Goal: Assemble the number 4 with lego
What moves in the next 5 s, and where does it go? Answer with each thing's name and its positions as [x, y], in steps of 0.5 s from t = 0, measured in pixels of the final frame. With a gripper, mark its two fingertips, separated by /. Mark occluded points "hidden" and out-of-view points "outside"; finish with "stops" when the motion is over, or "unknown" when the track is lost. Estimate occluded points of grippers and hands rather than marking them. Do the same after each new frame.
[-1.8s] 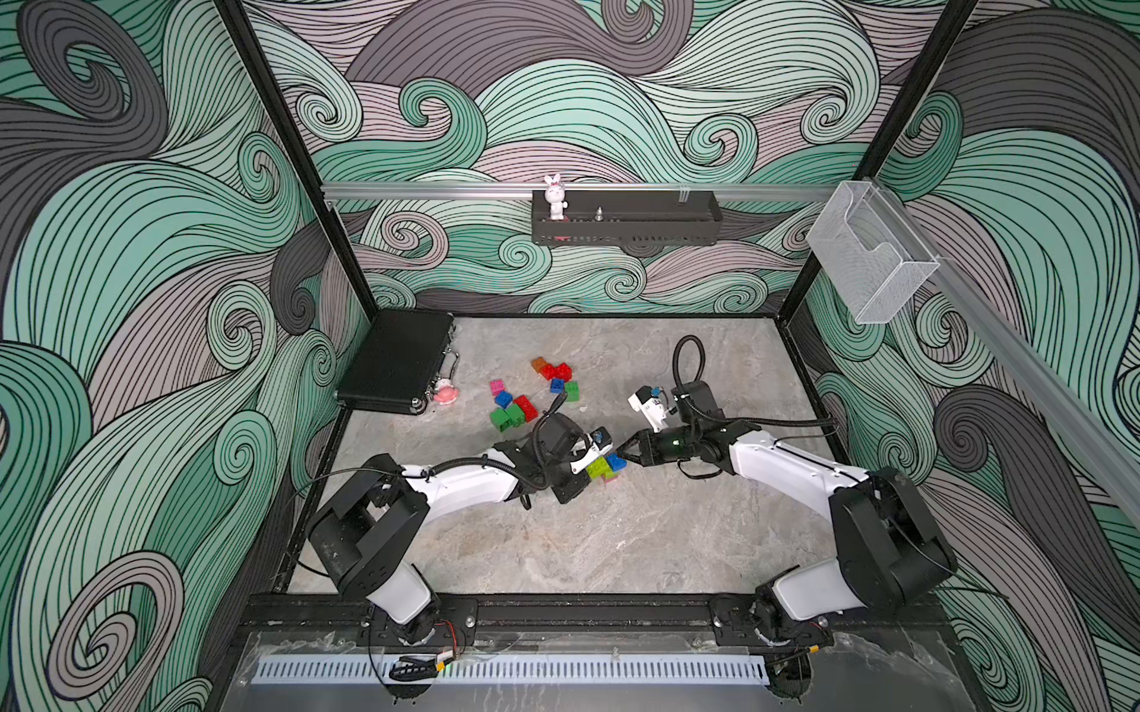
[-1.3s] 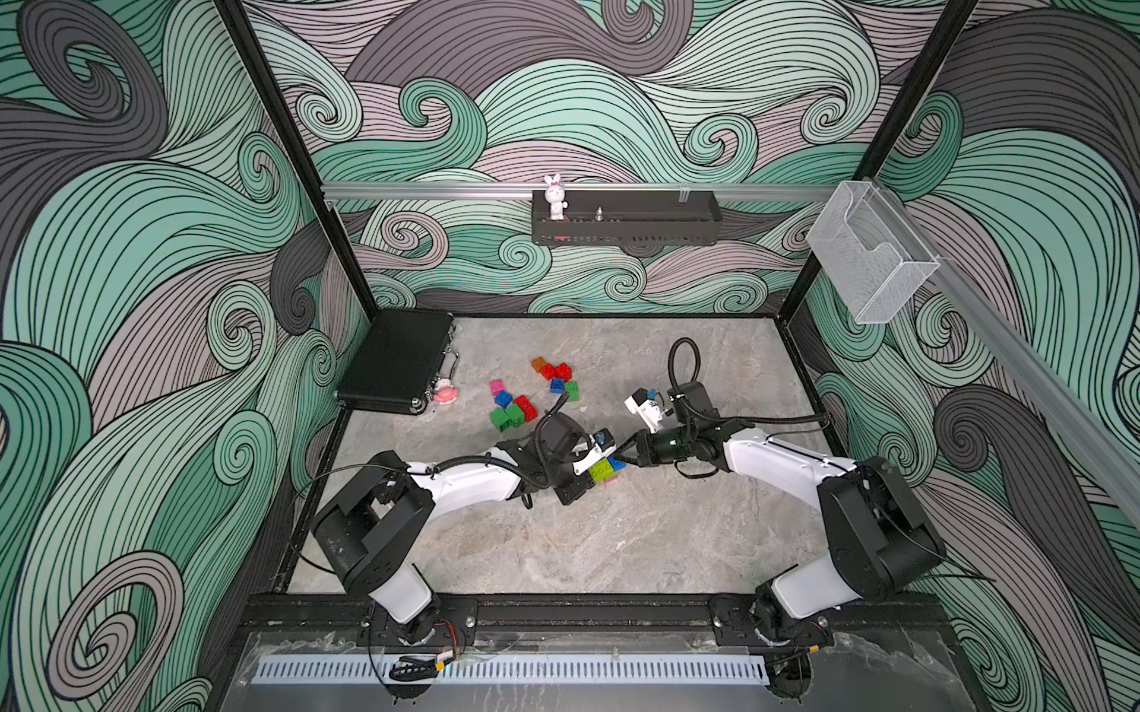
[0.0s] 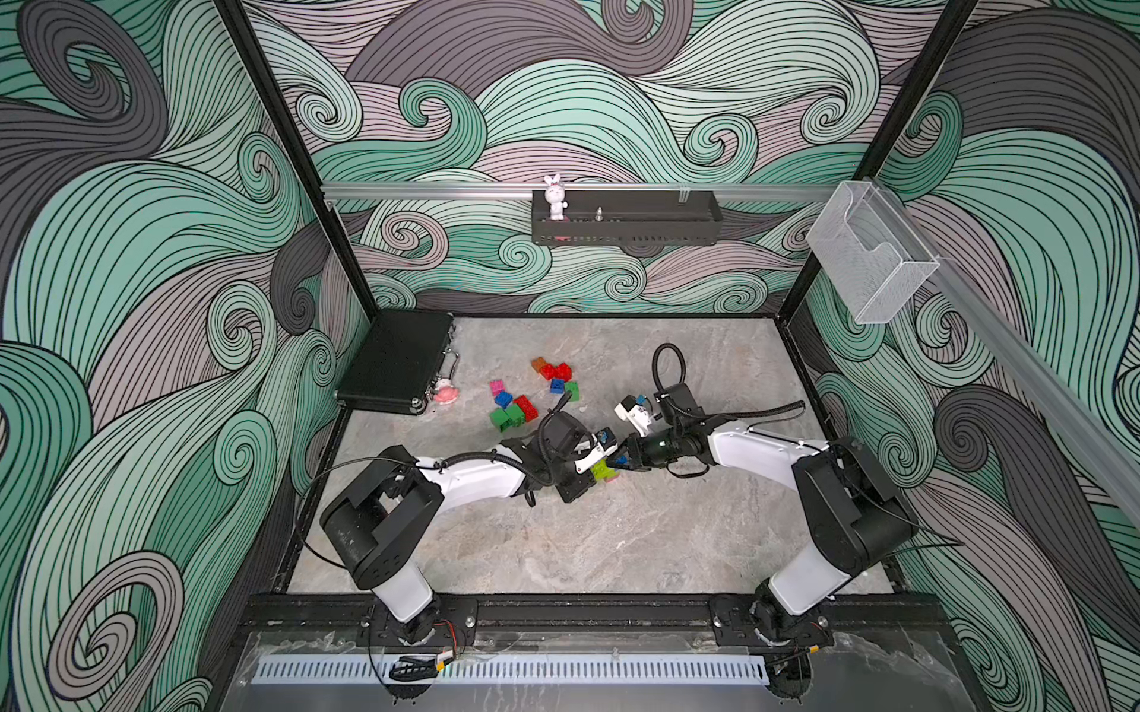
lime lego brick: [602, 470] [602, 467] [602, 464] [602, 461] [601, 458] [600, 458] [592, 461] [575, 465] [575, 465] [577, 463] [584, 455]
robot's left gripper: [586, 471]/[593, 482] [586, 467]/[595, 482] [580, 453]/[596, 475] [578, 451]/[596, 476] [567, 441]/[586, 464] [563, 440]/[584, 463] [514, 394]/[558, 404] [508, 399]/[551, 401] [499, 427]/[542, 428] [503, 443]/[546, 443] [517, 446]/[558, 451]
robot's right gripper: [608, 463]/[608, 463] [608, 462]/[609, 462] [608, 461]/[609, 461] [608, 460]/[609, 460] [606, 457]/[608, 457] [604, 454]/[609, 456] [604, 450]/[620, 452] [614, 437]/[642, 431] [592, 464]/[615, 460] [594, 461]/[616, 460] [604, 453]/[618, 456]

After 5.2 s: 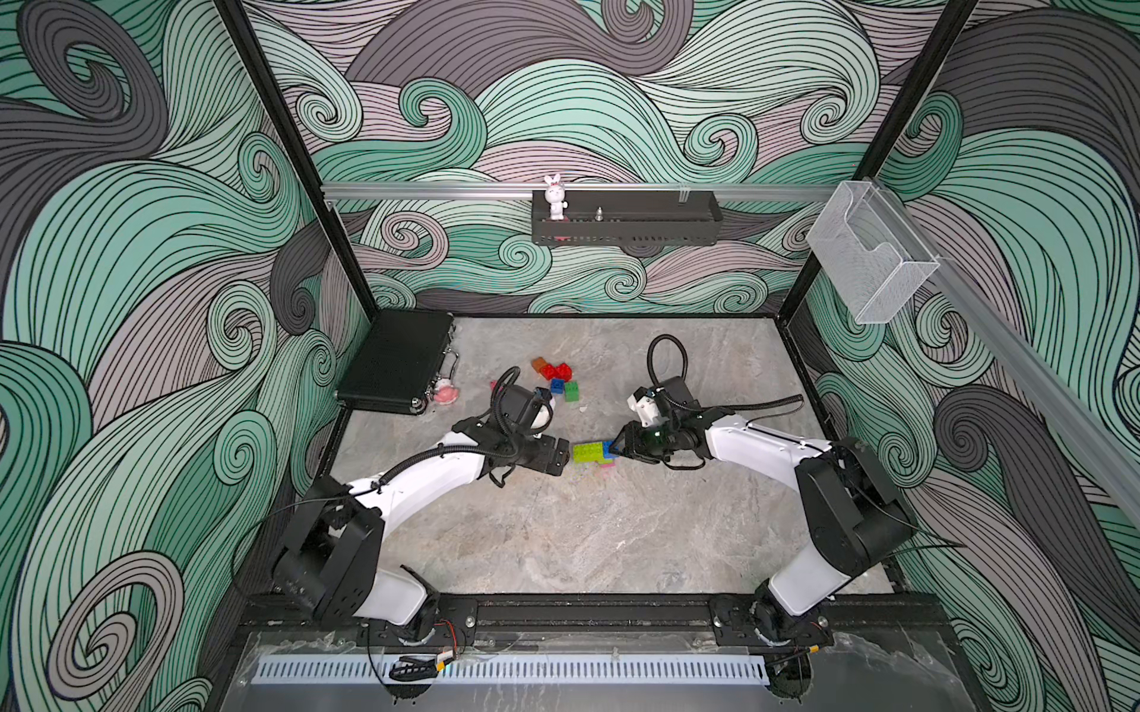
robot's left gripper: [532, 448]/[569, 459] [550, 439]/[584, 459] [534, 428]/[574, 444] [523, 426]/[565, 438] [487, 414]/[534, 415] [461, 432]/[509, 427] [462, 432]/[510, 428] [477, 437]/[524, 437] [481, 441]/[527, 442] [520, 427]/[563, 429] [530, 434]/[571, 436]
robot's right gripper: [609, 449]/[622, 452] [613, 450]/[623, 452] [606, 446]/[616, 448] [605, 442]/[619, 444] [585, 412]/[610, 407] [559, 394]/[584, 387] [563, 389]/[576, 384] [562, 392]/[577, 386] [564, 394]/[575, 389] [606, 403]/[619, 399] [610, 444]/[623, 443]

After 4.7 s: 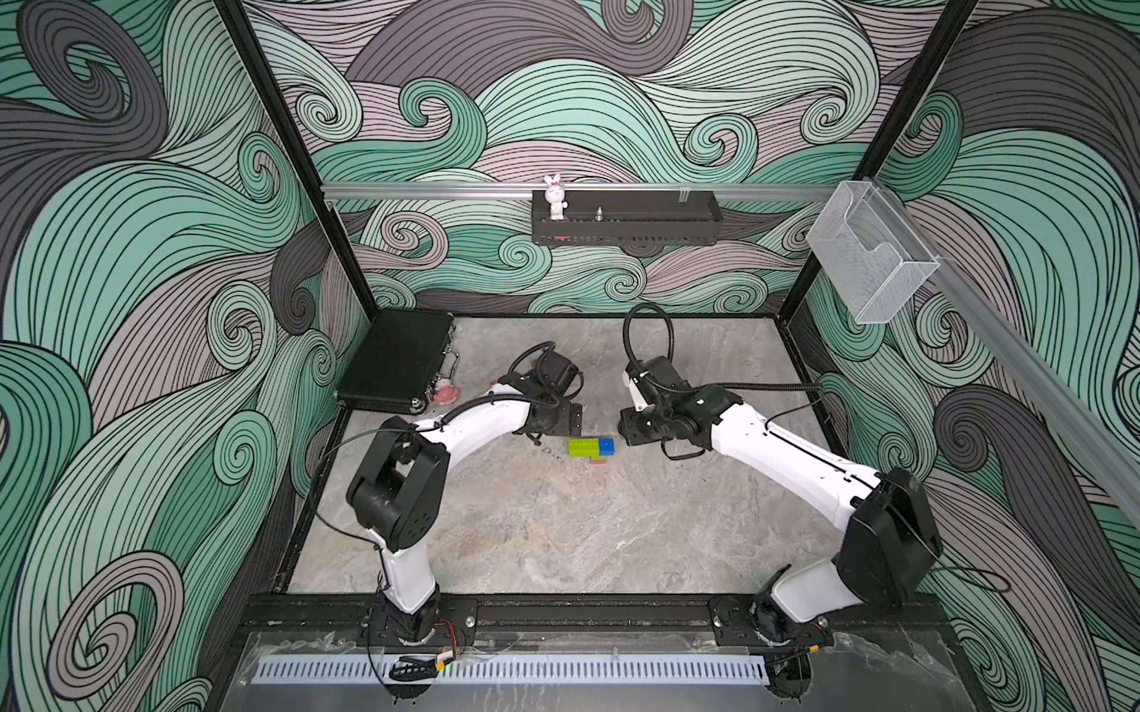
robot's left gripper: [531, 424]/[573, 426] [529, 435]/[571, 438] [524, 435]/[566, 437] [494, 444]/[538, 442] [495, 446]/[538, 443] [495, 449]/[538, 445] [497, 449]/[540, 446] [513, 444]/[555, 439] [522, 455]/[563, 451] stops
robot's right gripper: [619, 429]/[633, 426] [604, 444]/[617, 443] [597, 439]/[609, 436] stops

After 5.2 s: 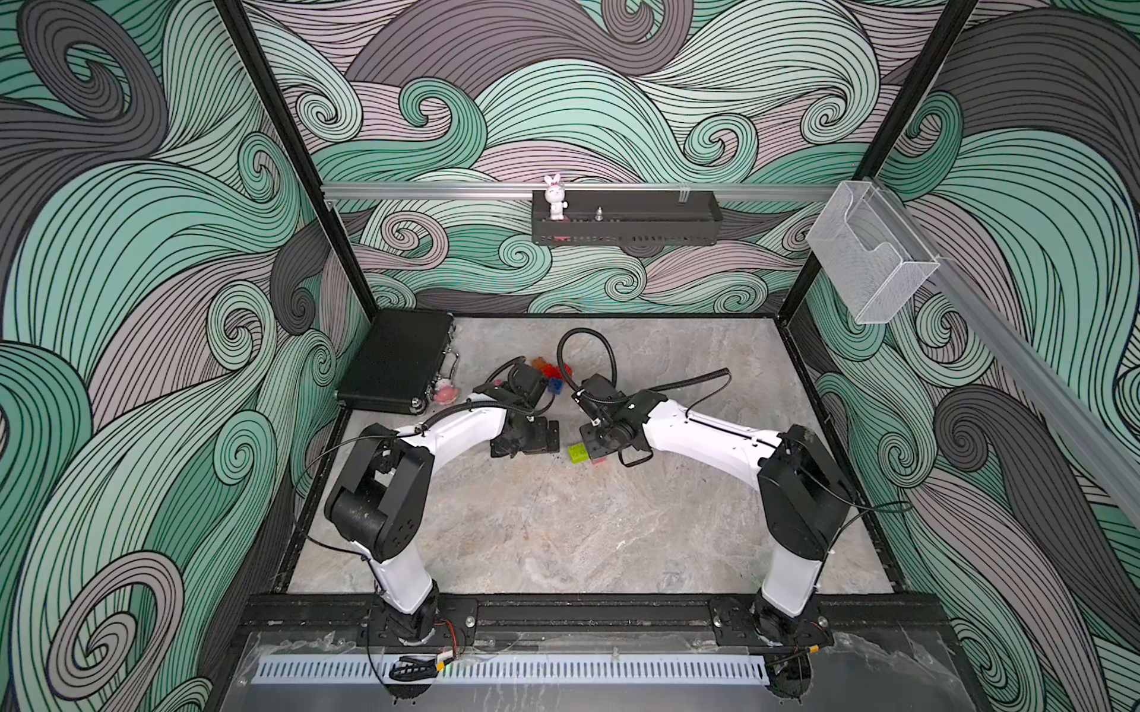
long red lego brick: hidden hidden hidden hidden hidden [525, 408] [525, 408] [535, 415] [543, 435] [543, 445] [543, 445]
blue lego brick: hidden hidden hidden hidden hidden [504, 399] [504, 399] [514, 406] hidden hidden [527, 420]
robot's left gripper: [513, 451]/[555, 447] [513, 449]/[555, 445] [513, 449]/[555, 446] [512, 449]/[554, 446] [500, 432]/[543, 428] [491, 388]/[518, 384] [488, 388]/[511, 386] [504, 391]/[516, 390] [557, 428]/[570, 432] [515, 408]/[545, 411] [457, 430]/[499, 417]
robot's right gripper: [594, 445]/[607, 440] [593, 447]/[614, 441] [592, 449]/[618, 441] [593, 447]/[621, 439] [585, 425]/[627, 414] [631, 416]/[675, 411] [639, 411]/[685, 407] [642, 414]/[687, 410] [634, 420]/[675, 415] [599, 426]/[627, 412] [554, 431]/[571, 415]

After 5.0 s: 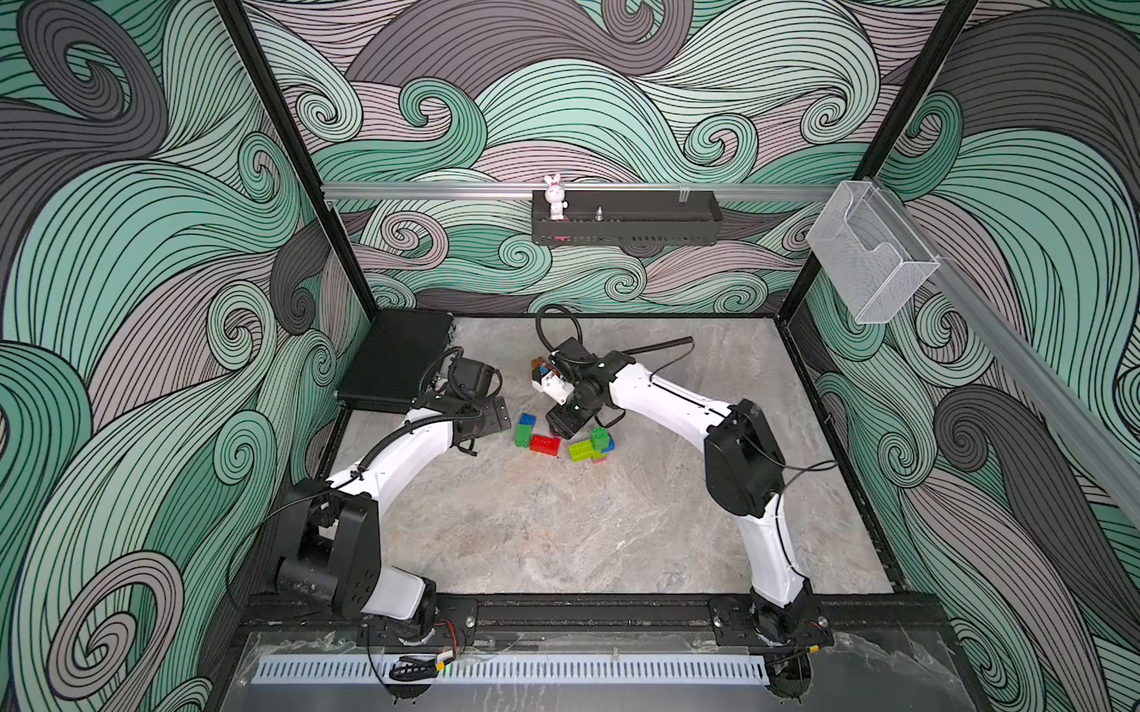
robot's left gripper: [457, 430]/[499, 417] [456, 438]/[497, 422] [457, 438]/[498, 423] [459, 439]/[500, 424] [499, 445]/[540, 436] [522, 450]/[563, 443] stops
robot's right gripper: [554, 431]/[571, 415] [552, 432]/[565, 419] [554, 435]/[566, 423] [555, 433]/[564, 424] [572, 396]/[584, 389] [600, 425]/[612, 419] [597, 433]/[610, 427] stops

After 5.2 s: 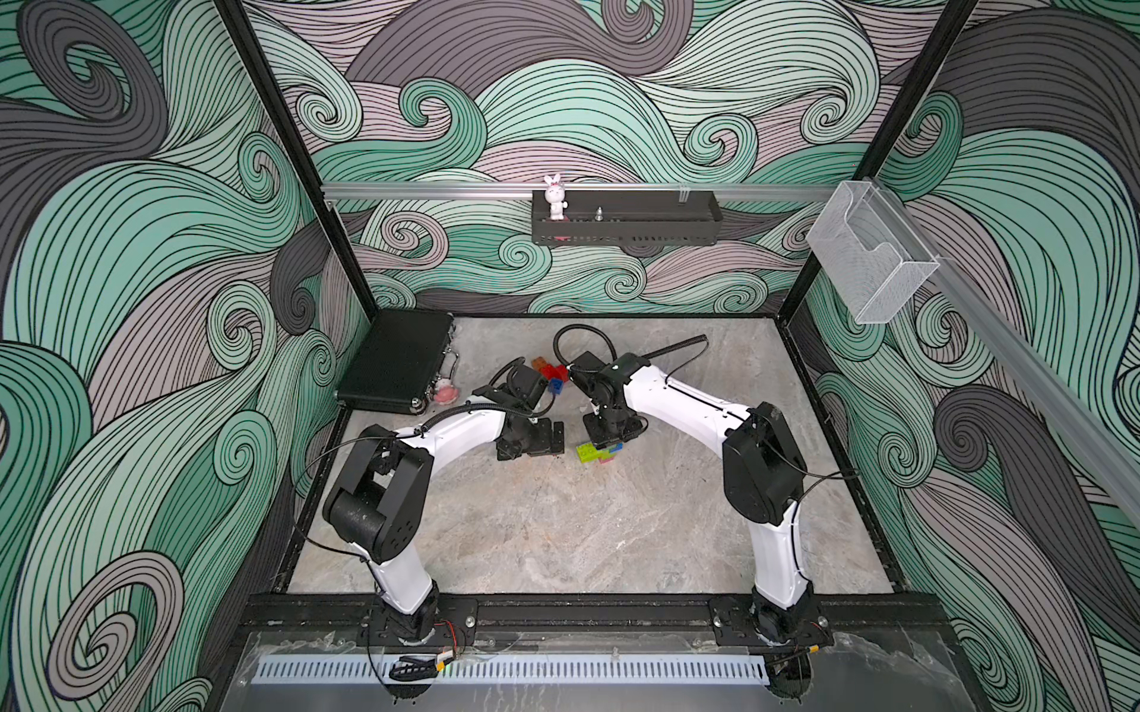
robot's left gripper: [522, 454]/[563, 449] [518, 454]/[560, 449] [522, 442]/[563, 438] [504, 428]/[544, 425] [542, 377]/[571, 383] [560, 356]/[582, 367] [558, 359]/[577, 369] [560, 372]/[574, 379] [560, 373]/[574, 380] [561, 376]/[571, 381] [547, 377]/[559, 381]
robot's right gripper: [600, 446]/[619, 439] [595, 442]/[620, 434] [595, 412]/[639, 402] [650, 400]/[698, 398] [652, 398]/[698, 396] [656, 396]/[704, 393] [656, 396]/[704, 393] [656, 396]/[704, 393] [656, 396]/[704, 393] [654, 398]/[700, 394] [602, 451]/[633, 431]

